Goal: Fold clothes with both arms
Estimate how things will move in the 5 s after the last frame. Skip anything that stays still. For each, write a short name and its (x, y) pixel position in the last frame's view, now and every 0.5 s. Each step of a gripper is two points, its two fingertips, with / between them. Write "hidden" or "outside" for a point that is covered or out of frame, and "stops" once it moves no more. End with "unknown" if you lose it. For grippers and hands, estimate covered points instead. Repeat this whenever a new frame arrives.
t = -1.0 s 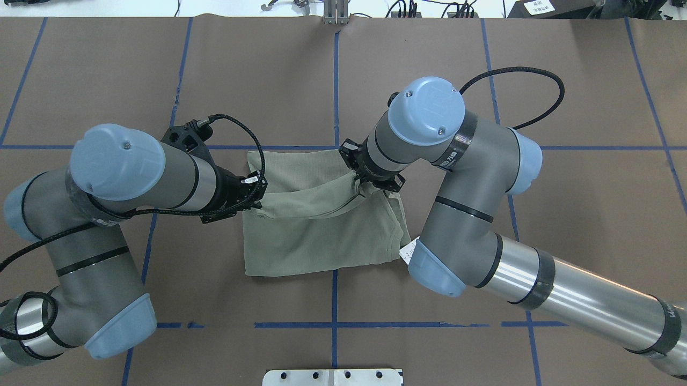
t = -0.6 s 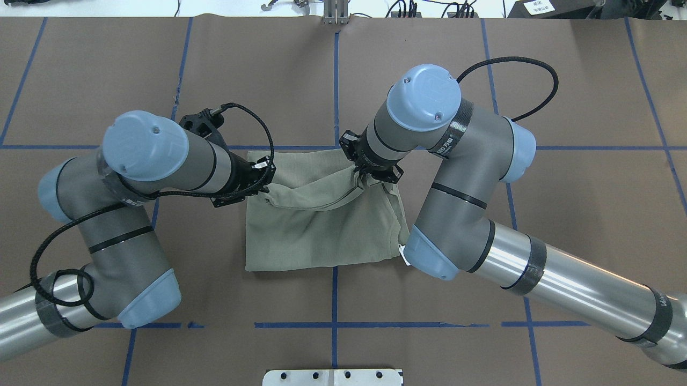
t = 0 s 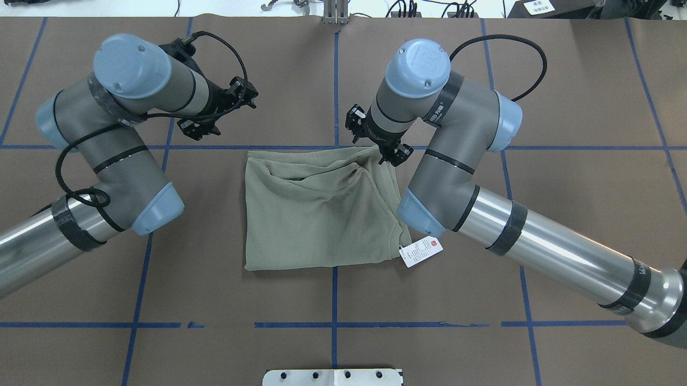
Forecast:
robot's left gripper: (223, 131)/(252, 109) (191, 116)/(227, 97) (142, 105)/(180, 93) (133, 105)/(172, 92) (132, 103)/(171, 90) (98, 83)/(138, 74) outside/(26, 60) outside outside outside outside
robot's right gripper: (357, 144)/(378, 161) (347, 136)/(381, 160) (315, 179)/(355, 187) (324, 169)/(361, 167) (350, 138)/(386, 135) (388, 90)/(427, 88) (534, 67)/(575, 56) outside outside outside outside

